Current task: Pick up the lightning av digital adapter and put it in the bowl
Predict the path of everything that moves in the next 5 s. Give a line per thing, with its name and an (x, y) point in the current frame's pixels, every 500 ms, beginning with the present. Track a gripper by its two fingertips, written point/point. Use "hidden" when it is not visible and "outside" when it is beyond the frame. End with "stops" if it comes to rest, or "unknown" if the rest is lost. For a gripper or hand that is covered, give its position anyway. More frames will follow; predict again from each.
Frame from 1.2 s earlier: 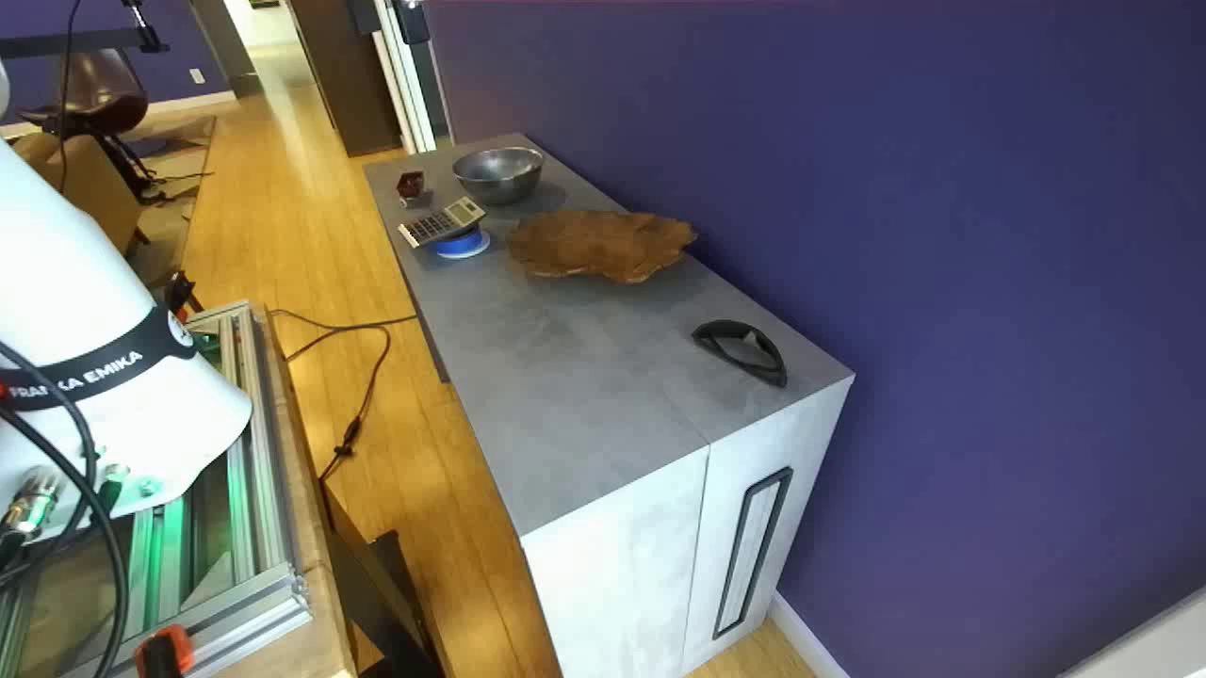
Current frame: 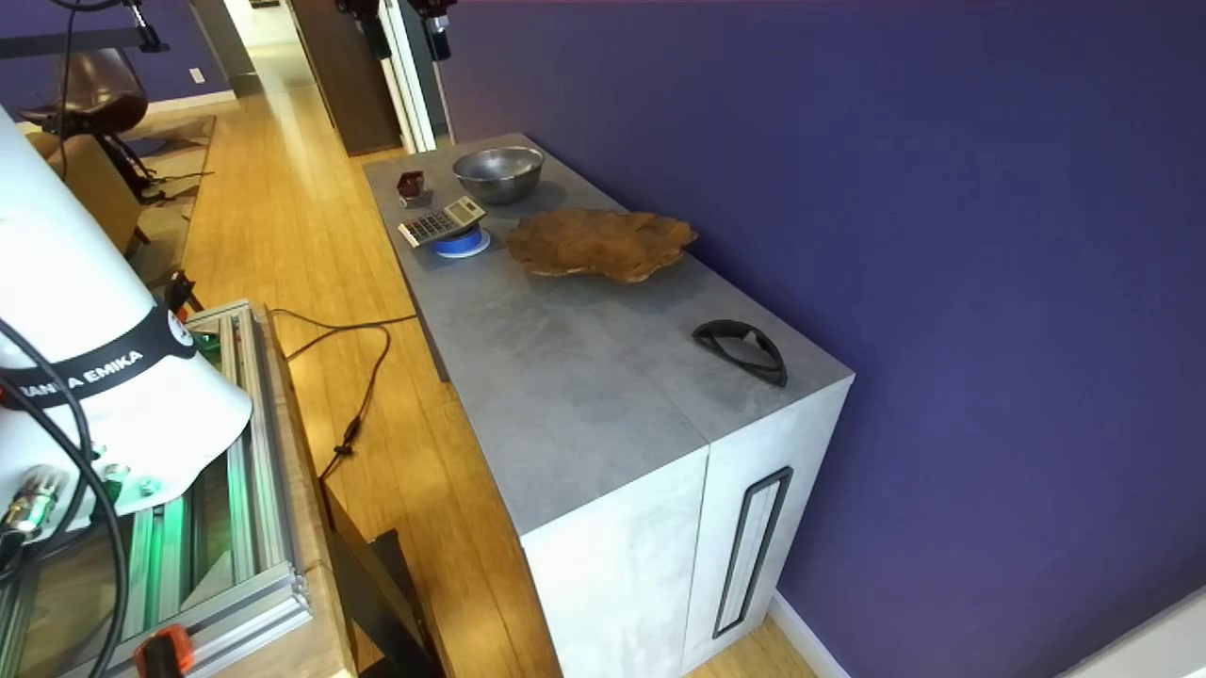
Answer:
gripper: (443, 59)/(390, 59) (410, 71)/(360, 75) (423, 90)/(378, 87) (445, 92)/(408, 85) (485, 131)/(452, 130) (491, 141)/(459, 140) (501, 160)/(468, 155) (516, 166)/(488, 161) (526, 176)/(506, 174) (521, 189)/(518, 188) (501, 149)/(500, 149)

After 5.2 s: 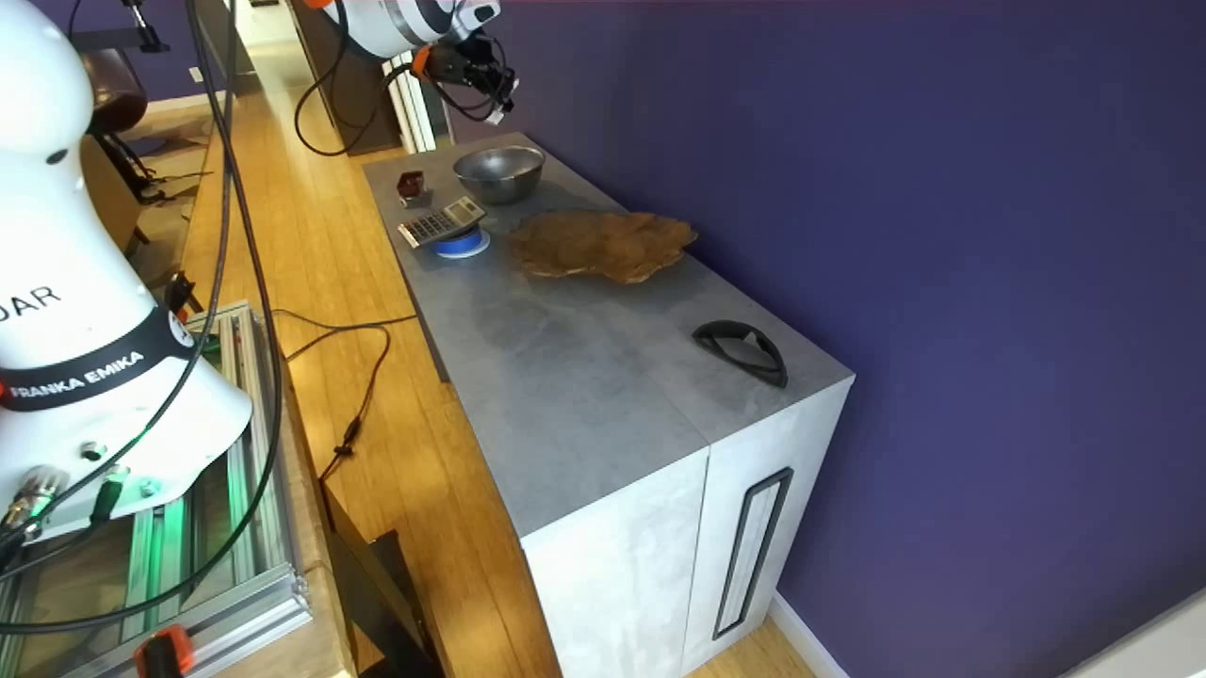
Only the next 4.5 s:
white lightning adapter: (503, 104) (541, 75) (585, 75) (619, 119) (617, 167) (612, 200) (611, 230) (631, 243) (643, 250) (643, 250)
gripper: (509, 108)/(508, 108) (578, 54)/(577, 53) (592, 74)/(591, 74) (634, 138)/(633, 138) (626, 169)/(625, 169) (616, 225)/(615, 225) (619, 239)/(618, 239) (638, 233)/(636, 232) (651, 231)/(634, 226) (652, 206)/(609, 205)

